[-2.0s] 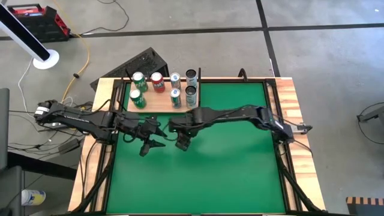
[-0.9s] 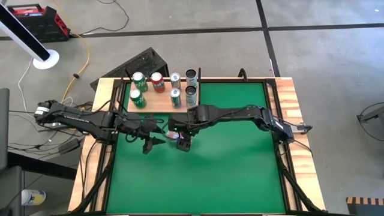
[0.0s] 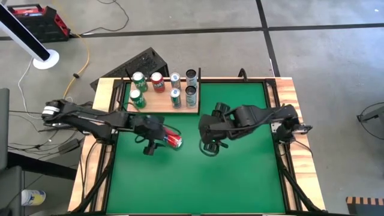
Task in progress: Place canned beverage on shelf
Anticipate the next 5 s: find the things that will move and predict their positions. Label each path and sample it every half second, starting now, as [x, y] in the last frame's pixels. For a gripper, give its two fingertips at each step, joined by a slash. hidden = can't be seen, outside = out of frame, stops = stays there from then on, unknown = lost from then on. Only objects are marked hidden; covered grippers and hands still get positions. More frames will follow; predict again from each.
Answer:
red soda can: [171, 137] [172, 138] [172, 138] [172, 139] [174, 138] [175, 138] [171, 137] [156, 136] [142, 136] [142, 144] [141, 149]
robot's left gripper: [168, 137]/[165, 146] [175, 136]/[171, 144] [169, 131]/[165, 144] [167, 134]/[164, 146] [170, 134]/[168, 146] [170, 134]/[169, 145] [165, 134]/[165, 144] [150, 128]/[150, 140] [131, 131]/[132, 143] [129, 139]/[129, 150] [130, 143]/[130, 154]
robot's right gripper: [205, 133]/[209, 120] [207, 139]/[211, 126] [207, 139]/[211, 126] [221, 124]/[226, 110] [249, 119]/[255, 107] [239, 131]/[245, 121] [239, 131]/[245, 121] [237, 126]/[243, 116] [225, 124]/[229, 113] [218, 120]/[222, 109] [218, 120]/[221, 109]

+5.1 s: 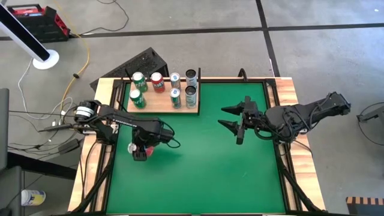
red soda can: [140, 149] [140, 150] [140, 150] [141, 151] [142, 151] [142, 151] [145, 151] [156, 125] [158, 106] [157, 101] [157, 100]
robot's left gripper: [129, 144]/[130, 155] [132, 144]/[132, 156] [142, 138]/[142, 151] [140, 137]/[142, 151] [138, 138]/[141, 154] [138, 141]/[142, 156] [139, 144]/[142, 154] [154, 119]/[156, 130] [158, 98]/[159, 108] [157, 94]/[157, 104] [157, 93]/[157, 102]

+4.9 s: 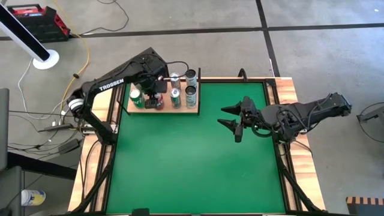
robot's left gripper: [158, 94]/[157, 103] [157, 92]/[157, 101] [157, 92]/[157, 101] [156, 88]/[157, 102] [156, 89]/[157, 102] [161, 82]/[163, 96] [155, 72]/[159, 87] [145, 85]/[146, 98] [156, 103]/[153, 111] [160, 115]/[159, 117] [152, 111]/[152, 111]
robot's right gripper: [217, 119]/[221, 109] [217, 119]/[221, 109] [217, 119]/[221, 109] [217, 120]/[221, 109] [217, 119]/[221, 109] [217, 120]/[221, 109] [218, 117]/[221, 107] [225, 115]/[229, 105] [234, 116]/[237, 108] [242, 115]/[244, 109] [247, 111]/[249, 105]

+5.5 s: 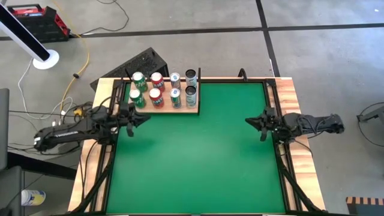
robot's left gripper: [151, 118]/[151, 118] [149, 115]/[149, 115] [152, 125]/[152, 125] [150, 128]/[150, 128] stops
robot's right gripper: [245, 119]/[245, 119] [241, 126]/[241, 126] stops

